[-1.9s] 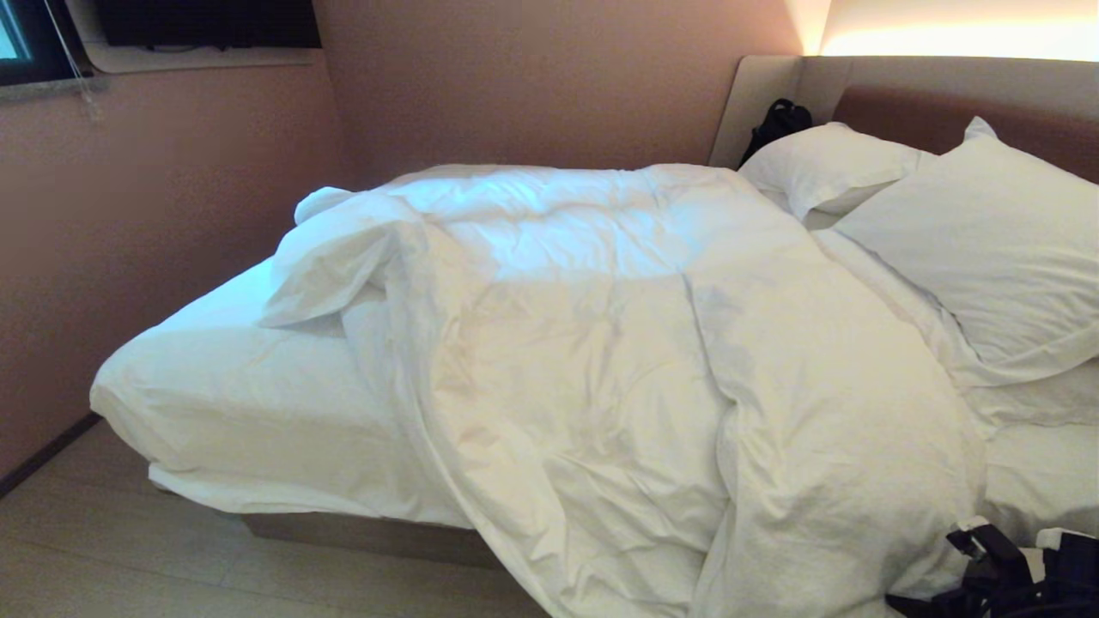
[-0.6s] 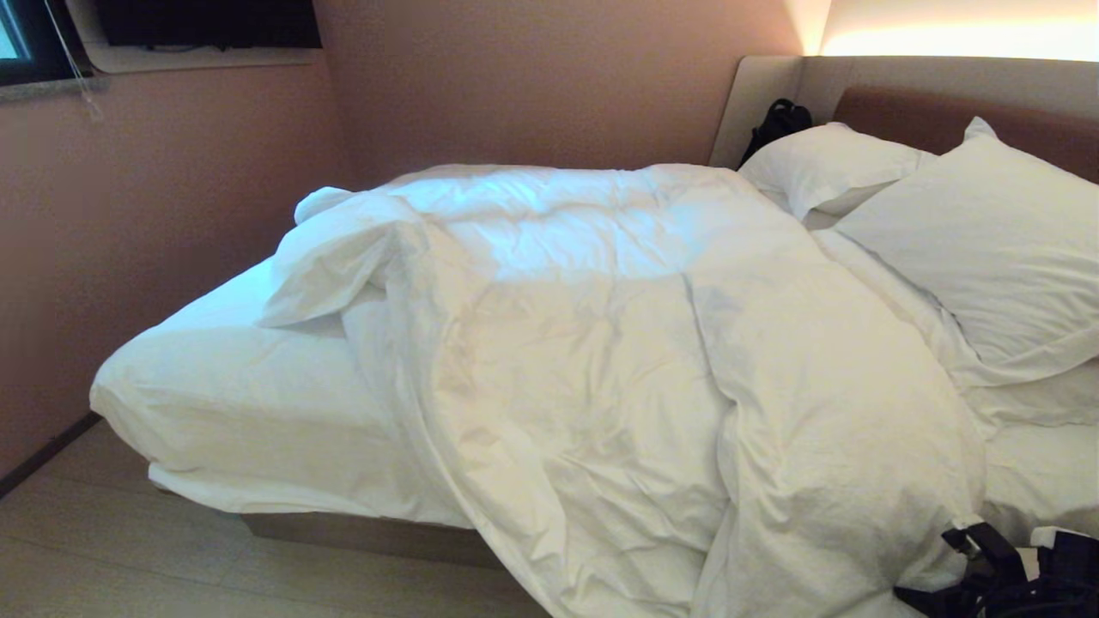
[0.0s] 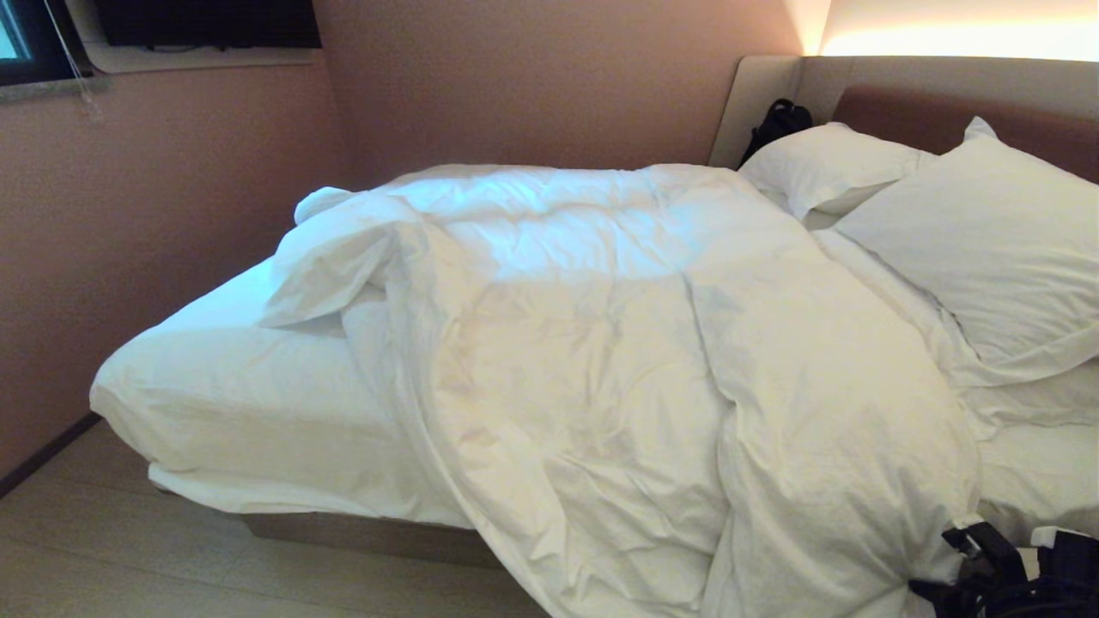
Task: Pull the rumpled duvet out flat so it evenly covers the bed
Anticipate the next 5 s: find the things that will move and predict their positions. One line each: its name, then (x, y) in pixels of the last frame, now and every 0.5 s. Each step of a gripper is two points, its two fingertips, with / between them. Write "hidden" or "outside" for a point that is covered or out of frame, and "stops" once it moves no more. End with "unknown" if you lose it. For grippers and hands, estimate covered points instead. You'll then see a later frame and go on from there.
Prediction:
robot's right gripper: (900, 581)/(901, 581) (901, 581)/(901, 581) (900, 581)/(901, 581) (902, 587)/(902, 587) (918, 600)/(918, 600) (941, 612)/(942, 612) outside outside outside outside outside

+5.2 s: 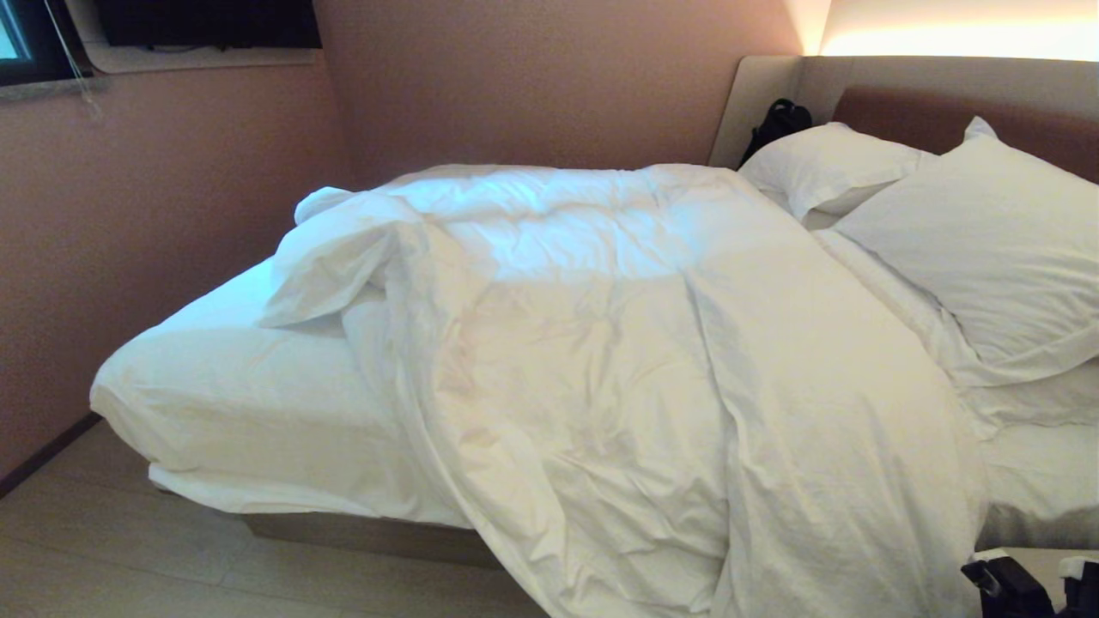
robot's right gripper: outside outside outside/(977, 616) (926, 601)/(967, 595) (929, 596)/(930, 596) (926, 565)/(927, 565) (861, 490)/(862, 490) (858, 446)/(858, 447) (918, 443)/(919, 443) (915, 528)/(916, 528) (896, 578)/(896, 578)

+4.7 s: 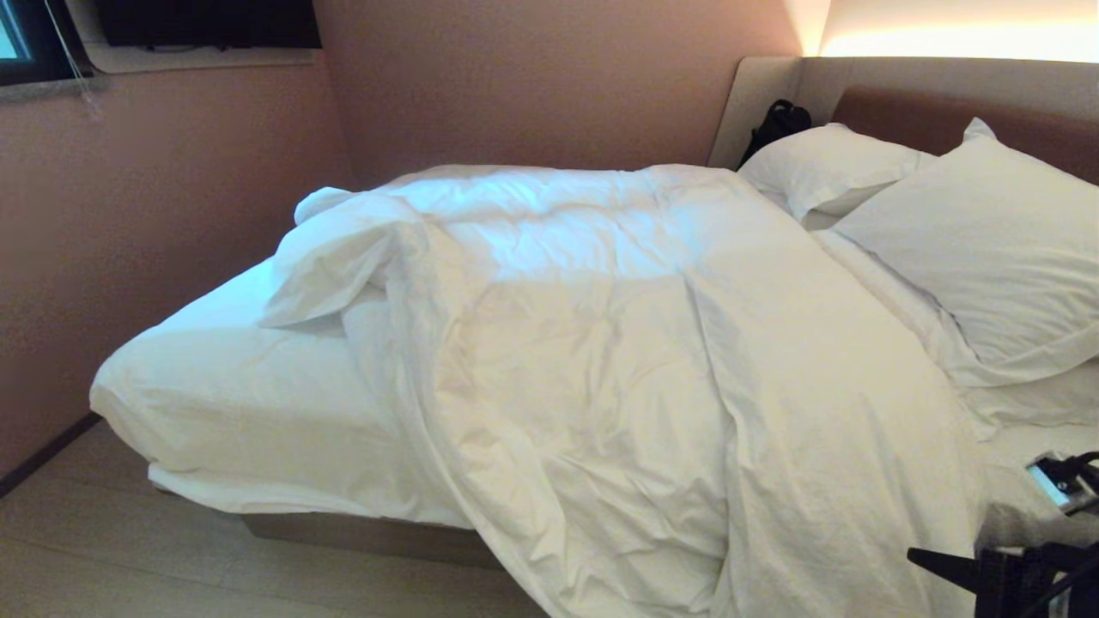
robot's right gripper: (904, 552)/(904, 552) (900, 583)/(900, 583) (974, 601)/(975, 601) outside outside outside outside outside outside outside outside

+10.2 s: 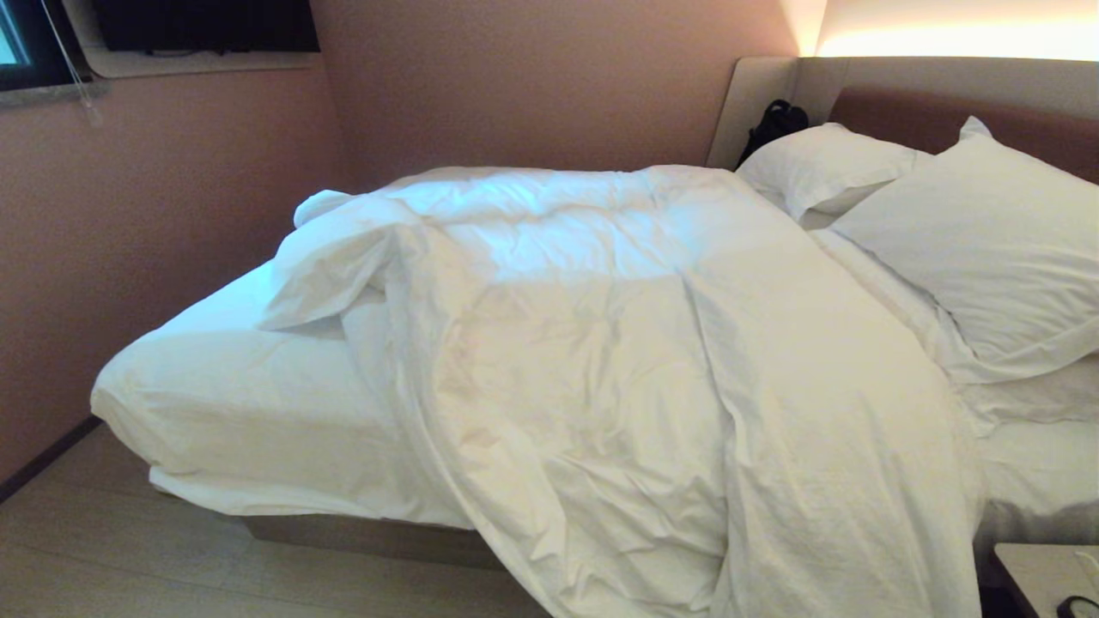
white duvet: (666, 374) (721, 374) (773, 371) (803, 362) (827, 354) (843, 348) (850, 345) (850, 345) (851, 350) (851, 357) (852, 361)

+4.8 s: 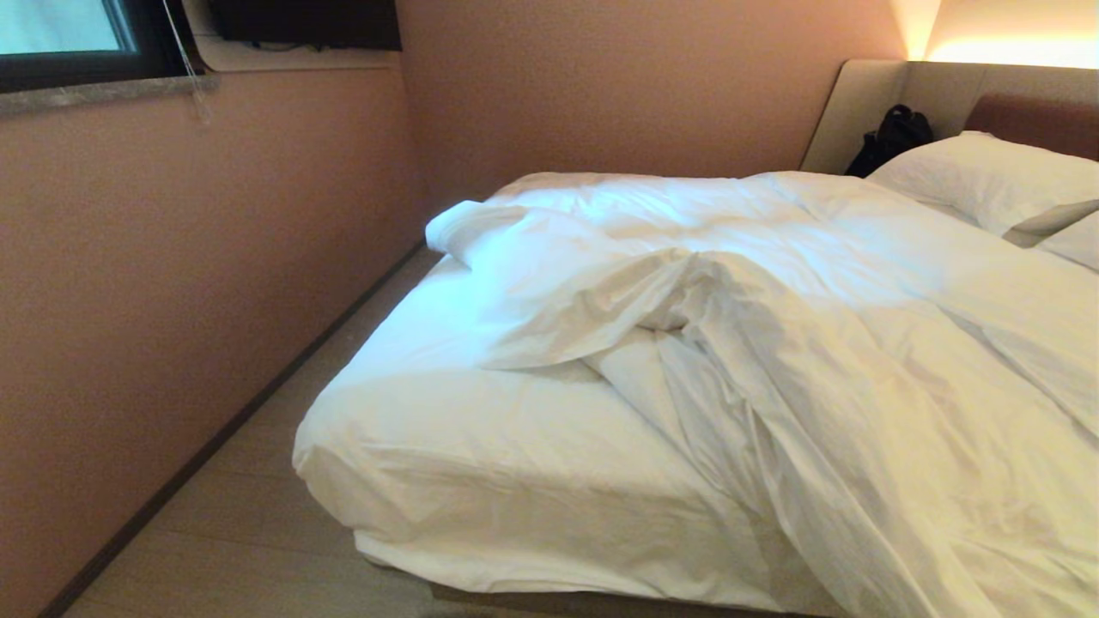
robot's right gripper: outside outside outside outside outside outside outside outside outside outside (1060, 439)/(1060, 439)

